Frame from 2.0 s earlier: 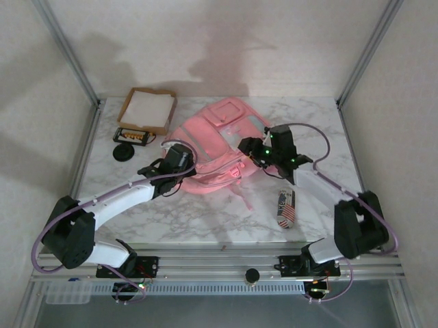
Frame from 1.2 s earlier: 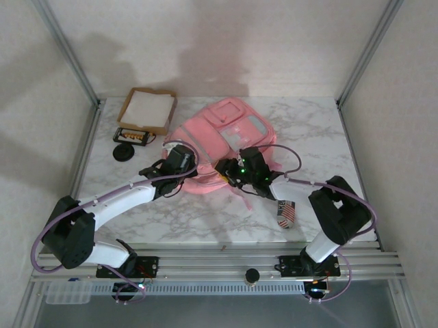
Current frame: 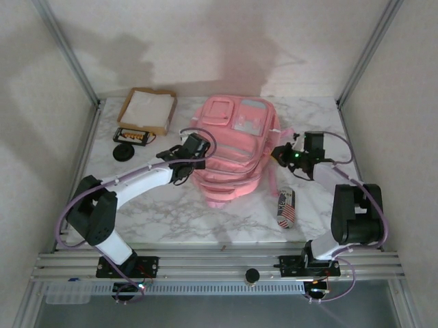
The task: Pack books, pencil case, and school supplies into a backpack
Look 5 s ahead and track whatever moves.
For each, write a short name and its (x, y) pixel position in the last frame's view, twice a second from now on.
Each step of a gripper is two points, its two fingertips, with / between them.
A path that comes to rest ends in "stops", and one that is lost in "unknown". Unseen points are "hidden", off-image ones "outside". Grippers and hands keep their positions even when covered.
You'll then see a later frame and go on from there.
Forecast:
pink backpack: (233, 147) (233, 146) (233, 146) (233, 146) (231, 145) (228, 142) (230, 139) (232, 133) stops
robot's left gripper: (199, 155)/(199, 155) (202, 155)/(202, 155) (202, 156)/(203, 156) (203, 156)/(203, 156) (204, 157)/(205, 157) (201, 156)/(202, 156) (205, 151)/(205, 151) (221, 156)/(221, 156) (205, 160)/(208, 161) (225, 138)/(244, 154) (243, 134)/(255, 154)
robot's right gripper: (271, 152)/(272, 152) (246, 154)/(254, 161) (237, 154)/(242, 163) (239, 150)/(244, 158) (238, 147)/(241, 152) (246, 146)/(247, 147) (257, 138)/(258, 139) (266, 128)/(266, 129) (270, 123)/(277, 129) (278, 157)/(298, 168) (273, 186)/(294, 197)

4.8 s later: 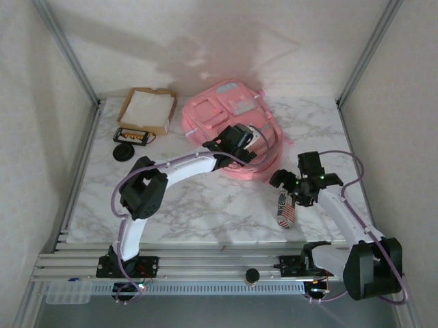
pink backpack: (233, 131) (233, 131) (233, 131) (233, 131) (233, 134) (232, 141) (229, 146) (226, 147) stops
flag-patterned pencil case: (286, 208) (286, 208) (286, 208) (285, 208) (282, 197) (274, 172) (265, 155) (257, 154) (255, 154) hidden hidden
robot's left gripper: (240, 134)/(255, 153) (247, 135)/(254, 146) (247, 130)/(253, 140) (248, 130)/(249, 130) (245, 128)/(246, 129) (255, 141)/(256, 142) (248, 143)/(249, 144) (248, 146)/(249, 146) stops
robot's right gripper: (276, 181)/(296, 193) (271, 191)/(292, 202) (273, 194)/(295, 204) (273, 202)/(295, 212) (278, 208)/(292, 214) (271, 171)/(285, 175) (260, 149)/(272, 152) (247, 152)/(265, 156) (251, 148)/(259, 152) (245, 146)/(249, 149) (259, 140)/(263, 142)

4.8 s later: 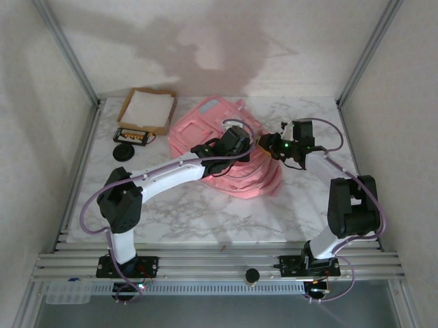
robot's left gripper: (249, 147)/(250, 147) (249, 149)/(250, 149) (246, 157)/(258, 160) (198, 155)/(211, 151) (200, 156)/(212, 150) (204, 158)/(214, 152) (216, 165)/(221, 159) (206, 158)/(211, 153) (191, 140)/(199, 135) (206, 165)/(212, 157) (218, 167)/(221, 163)
robot's right gripper: (258, 141)/(263, 145) (250, 137)/(253, 139) (273, 137)/(282, 143) (229, 173)/(244, 175) (223, 173)/(232, 174) (226, 173)/(229, 173) (232, 174)/(233, 174) (254, 167)/(255, 167) (224, 174)/(224, 174) (223, 179)/(224, 179) (223, 179)/(224, 179)

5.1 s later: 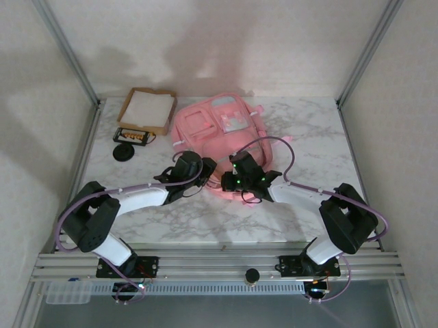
pink backpack: (224, 143) (220, 147) (211, 149) (201, 148) stops
robot's left gripper: (218, 167)/(220, 164) (211, 165)/(211, 164) (183, 156)/(183, 155) (163, 153)/(164, 152) (155, 152)/(165, 145) (168, 163)/(177, 155) (181, 173)/(188, 162) (187, 165)/(188, 164) (189, 162)/(189, 161) stops
robot's right gripper: (224, 179)/(224, 179) (245, 170)/(246, 170) (241, 165)/(241, 165) (255, 150)/(255, 150) (217, 171)/(223, 168) (210, 173)/(217, 169) (207, 174)/(216, 170) (205, 173)/(214, 169) (199, 174)/(209, 172) (199, 169)/(208, 169) (202, 169)/(209, 170)

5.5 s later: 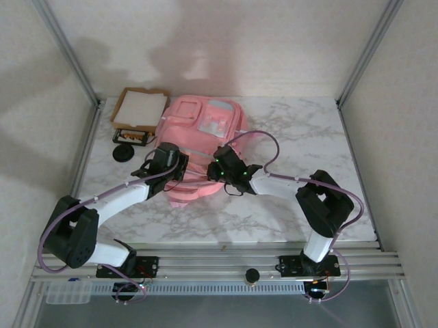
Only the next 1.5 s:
robot's left gripper: (191, 158)/(191, 158) (192, 159)/(193, 158) (153, 156)/(168, 139) (119, 174)/(144, 167)
robot's right gripper: (211, 167)/(213, 167) (223, 157)/(225, 157) (276, 132)/(299, 138) (299, 161)/(322, 165)

